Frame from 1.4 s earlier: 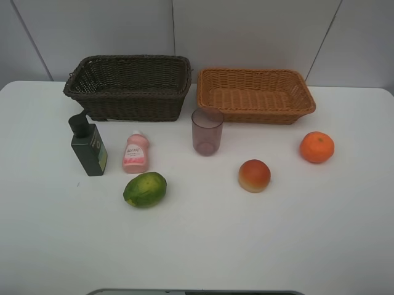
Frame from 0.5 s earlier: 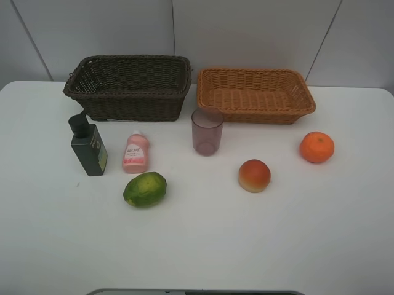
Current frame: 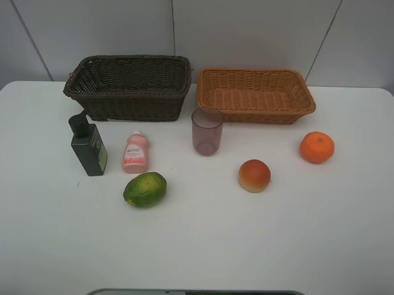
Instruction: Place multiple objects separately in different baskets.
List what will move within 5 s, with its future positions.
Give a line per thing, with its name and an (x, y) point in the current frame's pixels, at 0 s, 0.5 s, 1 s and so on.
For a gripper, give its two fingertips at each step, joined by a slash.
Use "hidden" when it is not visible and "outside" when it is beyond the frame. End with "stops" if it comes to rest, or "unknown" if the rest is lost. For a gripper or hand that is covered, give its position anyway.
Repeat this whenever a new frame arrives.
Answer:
red-yellow peach: (254, 176) (254, 176) (254, 176) (254, 176) (254, 176) (254, 176) (254, 176) (254, 176) (255, 176) (264, 148) (274, 117)
right gripper: outside outside outside outside outside outside (232, 169)/(277, 167) (233, 180)/(275, 179) (238, 184)/(272, 181) (247, 156)/(281, 151) (255, 125)/(291, 119)

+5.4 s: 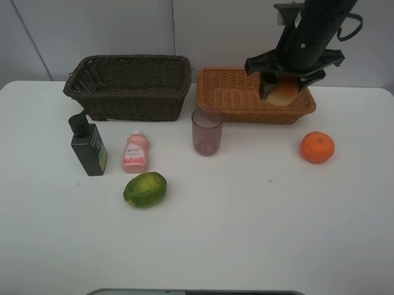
red-yellow peach: (282, 90) (271, 89) (263, 96) (260, 100) stops
right gripper: (263, 98)/(300, 90) (256, 95)/(286, 91) (249, 98)/(277, 96) (245, 94)/(280, 91) (255, 94)/(295, 91) (281, 110)/(323, 109) (299, 126)/(340, 126) (301, 138)/(341, 138) (298, 149)/(338, 149) (297, 153)/(335, 151) (297, 153)/(334, 149)

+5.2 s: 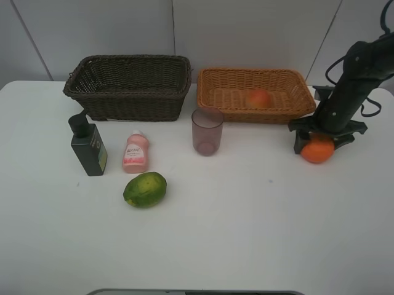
orange: (317, 147) (316, 119) (282, 89) (241, 77) (230, 83) (229, 88) (229, 92) stops
right gripper: (297, 153)/(334, 149) (293, 125)/(334, 121) (260, 94)/(299, 88) (223, 81)/(257, 75) (212, 87)/(245, 81) (214, 83)/(247, 79) (213, 79)/(248, 75) (195, 90)/(234, 78) (154, 120)/(187, 94) (147, 153)/(169, 129) (140, 187)/(152, 165)

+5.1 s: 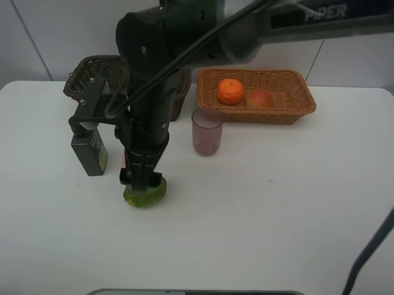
green mango: (145, 189) (145, 189) (145, 189) (146, 190) (146, 191) (164, 146) (185, 92) (218, 63) (251, 55) (279, 56) (282, 77)
right gripper: (138, 195)/(148, 173) (142, 209)/(149, 184) (145, 213)/(150, 187) (146, 215)/(150, 187) (146, 215)/(150, 187) (159, 167)/(173, 141) (175, 109)/(200, 87) (205, 75)/(236, 59) (237, 64)/(268, 56) (265, 60)/(294, 59) (268, 80)/(296, 80)

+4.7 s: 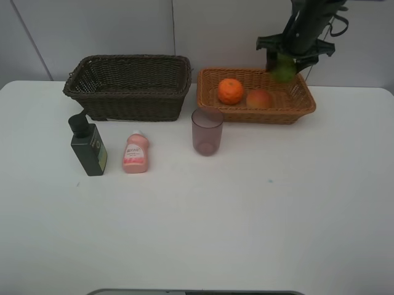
green mango: (283, 68) (282, 81) (287, 96) (283, 96) stops
right gripper: (268, 71)/(297, 71) (268, 84)/(296, 85) (270, 77)/(304, 81) (250, 70)/(289, 69) (259, 83)/(301, 80) (267, 96)/(312, 91) outside outside outside outside outside

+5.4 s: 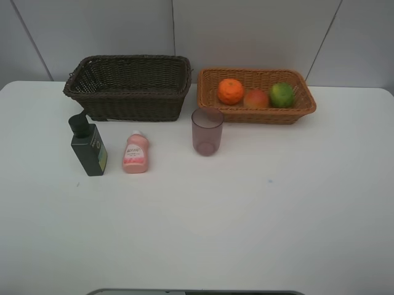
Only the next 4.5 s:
left gripper: outside outside outside outside (11, 114)/(55, 114) (36, 123)/(80, 123) (54, 132)/(96, 132) (63, 141)/(104, 142) (66, 147)/(100, 147) (72, 147)/(96, 147)

